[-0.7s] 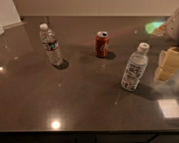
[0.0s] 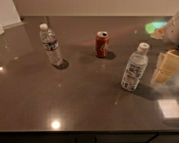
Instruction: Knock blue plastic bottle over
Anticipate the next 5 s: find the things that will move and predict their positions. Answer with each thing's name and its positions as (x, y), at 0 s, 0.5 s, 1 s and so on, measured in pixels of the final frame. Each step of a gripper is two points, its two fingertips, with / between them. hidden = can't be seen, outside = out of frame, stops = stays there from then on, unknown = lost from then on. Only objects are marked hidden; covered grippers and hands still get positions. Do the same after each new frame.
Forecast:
plastic bottle with blue label: (135, 68) (135, 68) (135, 68) (135, 68) (136, 66) (136, 63) (137, 60) (142, 55) (149, 61) (152, 68) (148, 73)
robot gripper with yellow fingers: (154, 84)/(151, 36) (147, 85)/(149, 39) (141, 86)/(146, 42) (136, 85)/(144, 43) (134, 80)/(142, 44) (132, 72)/(140, 45) (131, 64)/(138, 47) (134, 60)/(141, 42) (140, 66)/(144, 47) (143, 73)/(144, 53) (140, 78)/(139, 58)

